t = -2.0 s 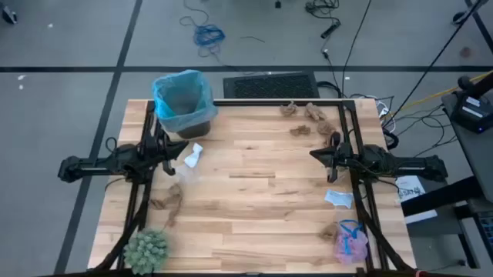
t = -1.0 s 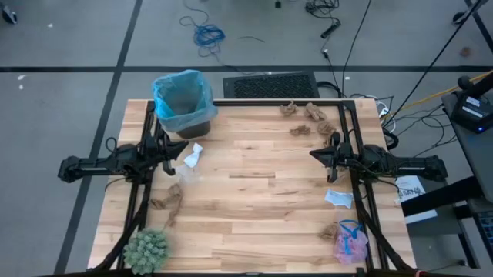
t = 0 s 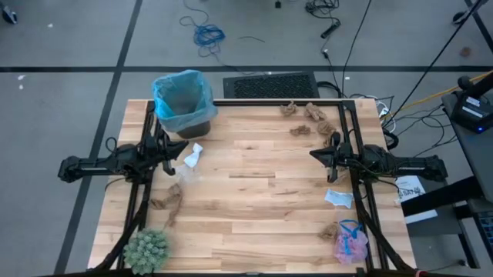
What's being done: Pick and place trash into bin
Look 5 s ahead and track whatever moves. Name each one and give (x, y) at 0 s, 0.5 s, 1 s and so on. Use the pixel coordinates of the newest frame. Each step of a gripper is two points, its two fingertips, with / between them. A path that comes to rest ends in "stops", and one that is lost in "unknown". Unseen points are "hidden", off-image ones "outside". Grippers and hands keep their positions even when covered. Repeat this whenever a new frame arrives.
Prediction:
robot's left gripper: (191, 145)/(191, 145) (191, 145)/(191, 145) (191, 145)/(191, 145) (191, 143)/(191, 143) (183, 137)/(183, 137) (166, 128)/(166, 128) (163, 118)/(163, 118) (170, 112)/(170, 112) (185, 116)/(185, 116) (194, 105)/(194, 107) (199, 98)/(203, 102)
robot's right gripper: (310, 152)/(310, 152) (310, 152)/(310, 152) (311, 150)/(311, 150) (334, 134)/(334, 134) (336, 102)/(336, 102) (335, 98)/(335, 98) (321, 98)/(321, 98) stops

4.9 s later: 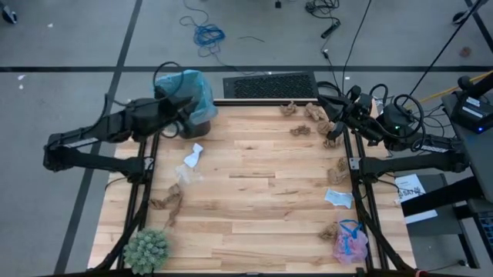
black bin with blue liner: (185, 105) (185, 105) (185, 105) (185, 105) (185, 105) (183, 105) (217, 101) (225, 115) (230, 124) (236, 130) (240, 131)
robot's left gripper: (197, 98)/(201, 102) (201, 93)/(205, 96) (204, 104)/(207, 108) (200, 111)/(203, 116) (200, 108)/(204, 117) (210, 116)/(210, 117) (228, 120)/(228, 121) (234, 133)/(234, 133) (242, 136)/(242, 136) (253, 145)/(253, 146) (255, 148)/(255, 150)

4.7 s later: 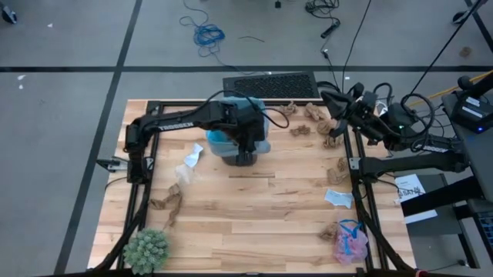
robot's left gripper: (254, 149)/(254, 150) (260, 145)/(260, 148) (267, 133)/(269, 141) (270, 131)/(272, 139) (272, 144)/(273, 151) (274, 145)/(275, 153) (263, 118)/(265, 122) (241, 118)/(241, 118) (244, 132)/(244, 132) (250, 136)/(250, 136) (255, 138)/(255, 138)

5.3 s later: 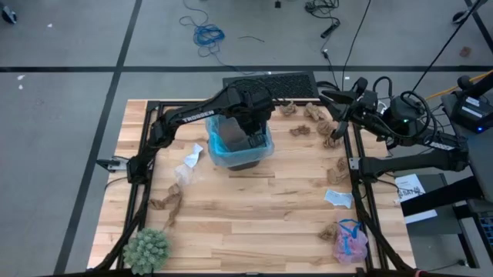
robot's left gripper: (254, 131)/(254, 131) (252, 122)/(252, 122) (255, 104)/(255, 104) (271, 94)/(271, 94) (288, 92)/(288, 92) (293, 93)/(293, 93) (265, 106)/(265, 106) (221, 110)/(221, 110) (209, 117)/(209, 117) stops
robot's right gripper: (321, 95)/(323, 91) (318, 97)/(320, 93) (309, 91)/(311, 87) (291, 89)/(293, 85) (296, 94)/(297, 89) (310, 95)/(310, 93) (309, 105)/(309, 104) (295, 111)/(297, 108) (299, 119)/(304, 113) (297, 126)/(303, 118) (299, 129)/(304, 122)

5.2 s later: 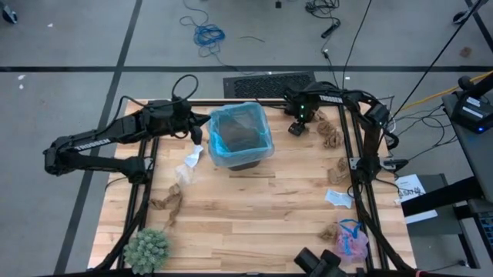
crumpled brown paper: (300, 131) (296, 115) (292, 99) (282, 98) (265, 116) (247, 135) (240, 142) stops
robot's right gripper: (298, 132)/(303, 125) (302, 126)/(302, 126) (304, 105)/(304, 105) (275, 90)/(275, 90) (247, 107)/(247, 107) (238, 113)/(240, 108) (264, 91)/(267, 85) (287, 81)/(290, 79) (288, 104)/(292, 99) (285, 110)/(293, 104) (288, 113)/(292, 111)

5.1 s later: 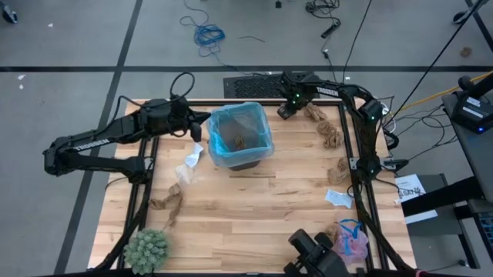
black bin with blue liner: (240, 136) (240, 136) (240, 136) (240, 136) (240, 136) (240, 136) (240, 136) (240, 136) (244, 135) (248, 130) (245, 125)
crumpled brown paper ball: (289, 109) (288, 94) (274, 92) (253, 101) (242, 113) hidden hidden hidden hidden hidden hidden
robot's left gripper: (211, 115)/(211, 115) (211, 115)/(211, 115) (211, 114)/(211, 114) (212, 110)/(212, 110) (210, 104)/(211, 105) (209, 122)/(210, 125) (200, 136)/(203, 139) (199, 152)/(202, 155) (203, 144)/(206, 147) (216, 141)/(219, 144) (202, 142)/(206, 145)
robot's right gripper: (290, 112)/(290, 112) (292, 97)/(292, 97) (274, 94)/(274, 94) (252, 109)/(253, 108) (245, 115)/(247, 108) (250, 100)/(253, 90) (260, 87)/(264, 77) (261, 87)/(265, 77) (261, 88)/(265, 78) stops

